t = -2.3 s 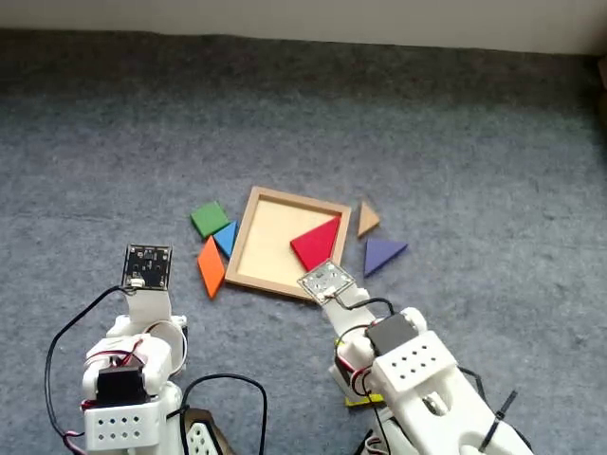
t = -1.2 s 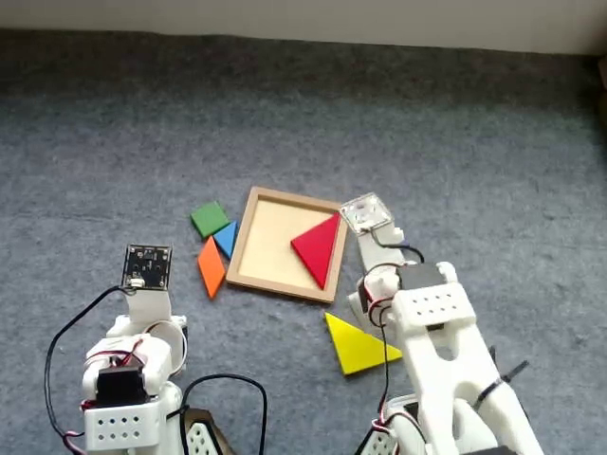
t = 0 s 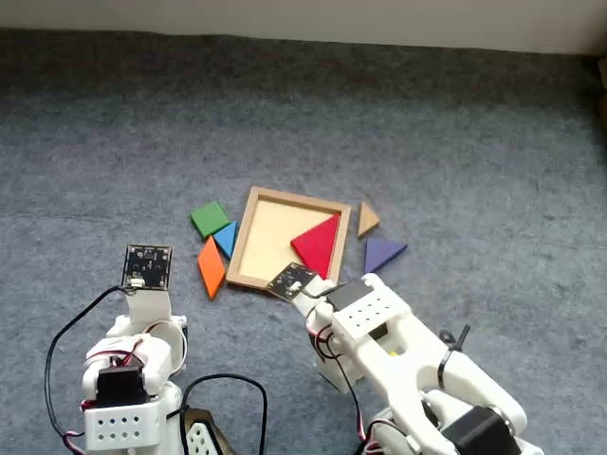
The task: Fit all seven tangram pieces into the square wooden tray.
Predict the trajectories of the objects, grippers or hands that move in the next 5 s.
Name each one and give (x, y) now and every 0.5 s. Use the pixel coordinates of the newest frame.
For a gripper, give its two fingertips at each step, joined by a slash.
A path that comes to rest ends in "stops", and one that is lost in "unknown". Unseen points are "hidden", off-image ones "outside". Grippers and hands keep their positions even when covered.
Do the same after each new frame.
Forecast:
large yellow triangle: (362, 346) (360, 345) (360, 345) (360, 345) (355, 339) (353, 337) (353, 337) (353, 338) (356, 338) stops
right gripper: (340, 387)/(375, 343) (340, 386)/(373, 341) (339, 384)/(373, 340) (332, 373)/(369, 335) (317, 353)/(360, 321) (312, 349)/(365, 320) (312, 347)/(366, 320) (312, 346)/(368, 321) (314, 349)/(369, 325) stops

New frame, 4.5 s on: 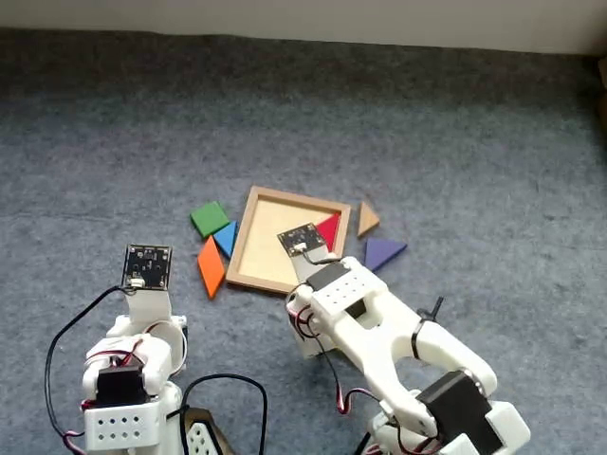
large yellow triangle: (358, 339) (358, 340) (357, 341) (357, 342) (336, 321) stops
square wooden tray: (289, 244) (289, 244) (289, 244) (289, 244) (282, 233) (279, 229) stops
large red triangle: (318, 247) (318, 247) (318, 247) (318, 247) (308, 241) stops
green square: (210, 219) (210, 219) (210, 219) (210, 219) (205, 212) stops
small blue triangle: (226, 238) (226, 238) (226, 238) (226, 238) (216, 232) stops
right gripper: (316, 353)/(370, 328) (316, 352)/(369, 327) (316, 351)/(368, 327) (316, 351)/(367, 326) (316, 343)/(361, 320) (317, 339)/(360, 317) (311, 332)/(360, 312) (299, 322)/(355, 306) (290, 325)/(347, 306) (293, 318)/(350, 306) (295, 316)/(351, 306)

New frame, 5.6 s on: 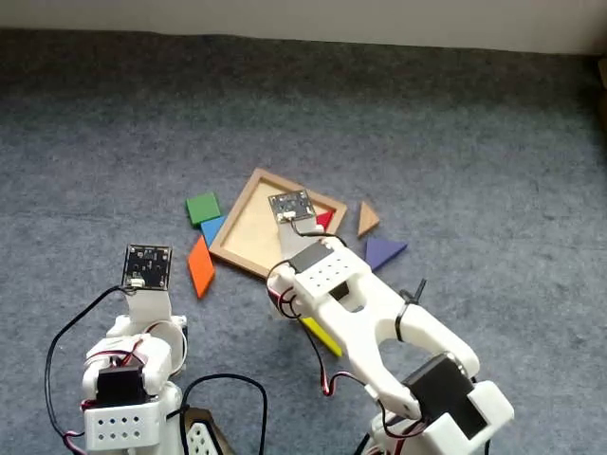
large yellow triangle: (334, 322) (337, 325) (342, 328) (348, 332) hidden hidden hidden hidden (293, 202) hidden hidden
right gripper: (296, 318)/(349, 307) (299, 322)/(350, 311) (305, 325)/(352, 315) (316, 328)/(356, 318) (321, 309)/(353, 292) (284, 246)/(310, 225) (275, 225)/(298, 199) (278, 228)/(297, 199) (275, 217)/(299, 186) (276, 247)/(295, 222) (281, 273)/(296, 254)

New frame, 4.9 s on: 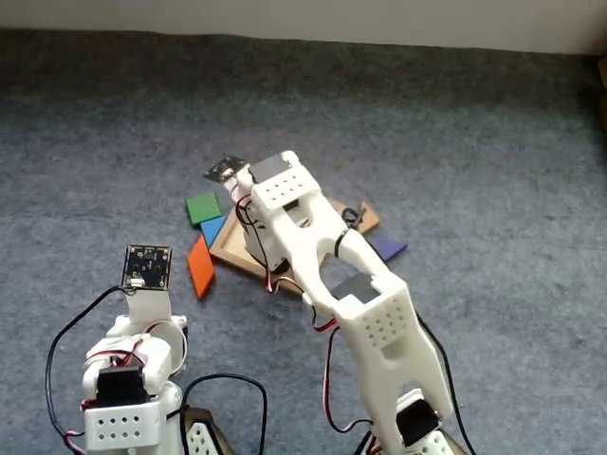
square wooden tray: (280, 230) (287, 240) (294, 247) stops
left gripper: (157, 365)/(167, 365) (157, 365)/(167, 365) (157, 365)/(167, 365) (157, 365)/(167, 365) (157, 365)/(167, 365) (161, 365)/(170, 365) (173, 353)/(187, 355) (168, 299)/(205, 301) (163, 245)/(222, 247) (171, 236)/(227, 234) (179, 228)/(232, 220)
right gripper: (277, 271)/(292, 250) (299, 286)/(314, 270) (330, 312)/(346, 299) (366, 331)/(383, 319) (399, 351)/(415, 344) (407, 362)/(420, 358) (413, 366)/(424, 365) (416, 360)/(426, 359) (418, 354)/(428, 354) stops

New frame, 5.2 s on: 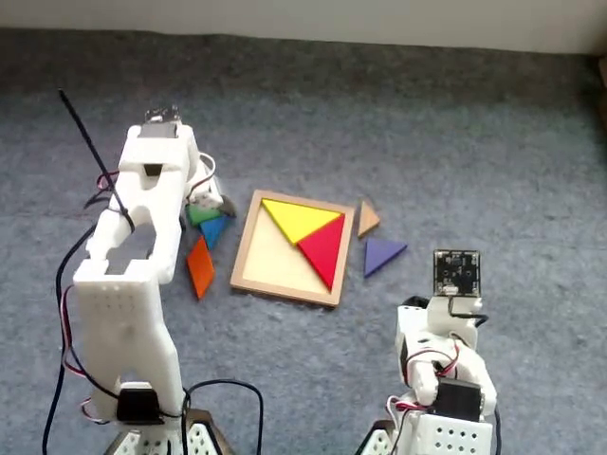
green square: (203, 209) (203, 209) (198, 209) (236, 210) (263, 258) (277, 261) (295, 267) stops
left gripper: (182, 225)/(234, 214) (186, 220)/(230, 209) (178, 214)/(217, 209) (217, 210)/(256, 222) (246, 256)/(280, 279) (257, 255)/(290, 281) (263, 250)/(297, 281) (269, 249)/(286, 264) (272, 249)/(283, 258) (243, 221)/(255, 228) (224, 223)/(243, 233)

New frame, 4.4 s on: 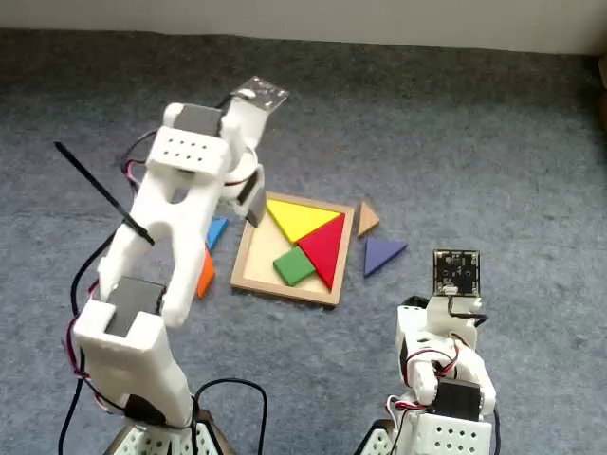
small blue triangle: (213, 230) (212, 231) (210, 232) (210, 232) (212, 232) (213, 232) (213, 233) (213, 235) (214, 239) (215, 245) (213, 249)
left gripper: (247, 221)/(257, 227) (228, 223)/(245, 232) (209, 225)/(234, 238) (197, 226)/(228, 241) (197, 223)/(233, 241) (197, 220)/(237, 242) (197, 224)/(239, 247) (196, 226)/(237, 248) (200, 229)/(234, 246) (206, 236)/(232, 249) (201, 241)/(232, 258)

